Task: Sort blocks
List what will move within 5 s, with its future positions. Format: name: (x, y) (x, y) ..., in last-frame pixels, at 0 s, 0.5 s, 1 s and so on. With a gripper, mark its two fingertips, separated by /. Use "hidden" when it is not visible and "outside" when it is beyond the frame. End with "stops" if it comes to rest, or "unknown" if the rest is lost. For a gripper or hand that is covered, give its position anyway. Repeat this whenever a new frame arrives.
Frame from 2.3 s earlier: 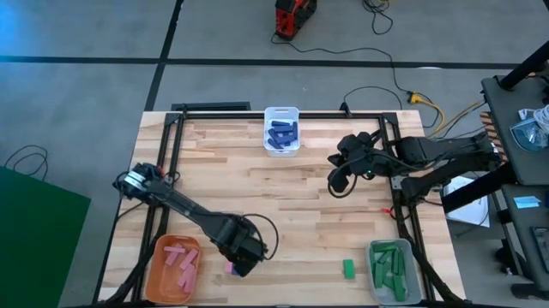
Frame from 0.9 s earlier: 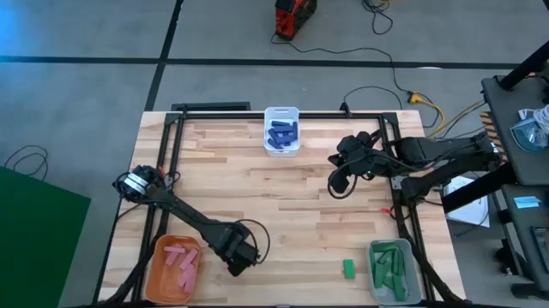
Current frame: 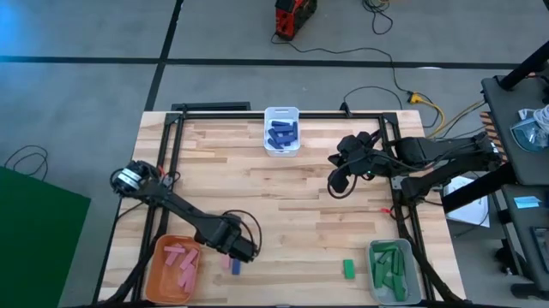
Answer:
left gripper: (226, 253)/(236, 252) (220, 259)/(231, 258) (219, 263)/(229, 261) (220, 263)/(230, 260) (222, 264)/(232, 260) (223, 263)/(232, 259) (225, 262)/(232, 258) (227, 263)/(234, 258) (226, 263)/(233, 258) (213, 267)/(220, 262) (192, 273)/(199, 268)

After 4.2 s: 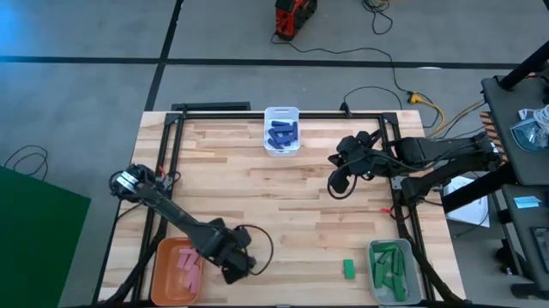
left gripper: (226, 264)/(232, 258) (205, 269)/(211, 264) (184, 275)/(190, 270) (175, 276)/(184, 269) (187, 264)/(198, 252) (211, 245)/(221, 230) (222, 235)/(233, 219) (223, 233)/(233, 217) (223, 232)/(234, 216) stops
right gripper: (328, 158)/(334, 169) (328, 158)/(334, 168) (328, 158)/(334, 168) (328, 157)/(334, 168) (327, 162)/(333, 172) (329, 181)/(336, 189) (333, 213)/(344, 221) (341, 242)/(354, 249) (344, 258)/(359, 264) (345, 265)/(361, 269) (343, 266)/(358, 269)

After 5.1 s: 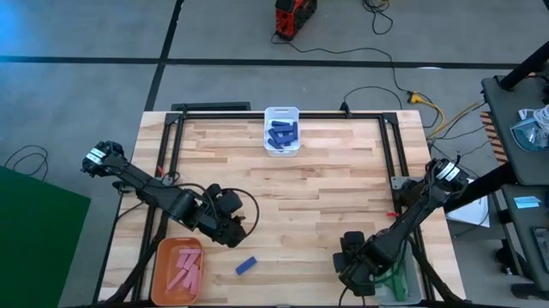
right gripper: (342, 266)/(358, 269) (342, 267)/(357, 269) (343, 268)/(355, 269) (343, 267)/(354, 268) (340, 258)/(351, 260) (354, 254)/(365, 255) (380, 256)/(391, 257) (386, 263)/(397, 264) (385, 265)/(398, 266) (386, 263)/(401, 265) (377, 253)/(393, 257)

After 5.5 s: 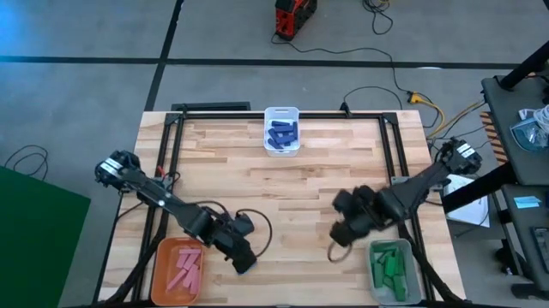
blue block: (246, 265) (246, 265) (246, 265) hidden hidden hidden (269, 211) hidden hidden hidden hidden
left gripper: (232, 253)/(243, 238) (233, 266)/(242, 251) (241, 270)/(244, 254) (247, 272)/(244, 258) (248, 270)/(244, 261) (250, 257)/(245, 249) (260, 229)/(256, 221) (270, 213)/(267, 205) (276, 209)/(273, 201) (279, 206)/(276, 196) (268, 194)/(264, 182)
right gripper: (343, 216)/(354, 225) (336, 204)/(344, 215) (336, 202)/(343, 214) (335, 202)/(343, 213) (335, 202)/(343, 213) (320, 207)/(327, 215) (299, 209)/(301, 217) (288, 206)/(290, 215) (285, 201)/(288, 210) (282, 197)/(285, 205) (281, 186)/(284, 193)

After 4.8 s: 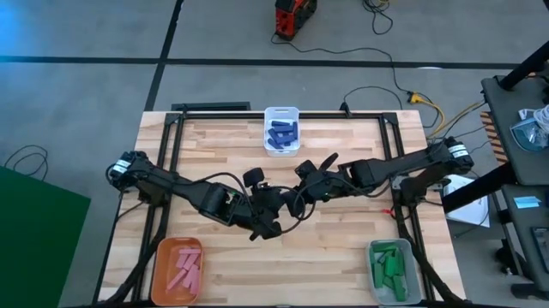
left gripper: (279, 206)/(275, 193) (253, 175)/(247, 166) (227, 144)/(219, 138) (207, 120)/(196, 115) (206, 119)/(194, 114) (210, 117)/(201, 110) (200, 124)/(194, 112) (193, 138)/(190, 123) (205, 149)/(205, 137) (216, 151)/(215, 140) (221, 155)/(220, 144)
right gripper: (280, 196)/(284, 203) (281, 172)/(285, 179) (282, 148)/(286, 154) (282, 128)/(287, 136) (281, 127)/(287, 138) (294, 115)/(295, 125) (324, 121)/(323, 131) (351, 142)/(352, 150) (355, 164)/(356, 170) (346, 169)/(347, 175) (347, 165)/(347, 171)

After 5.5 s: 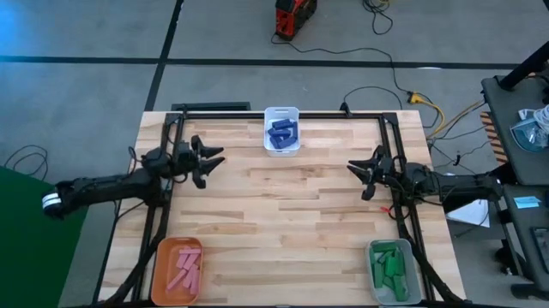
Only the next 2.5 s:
left gripper: (226, 158)/(225, 148) (219, 174)/(218, 163) (219, 180)/(218, 169) stops

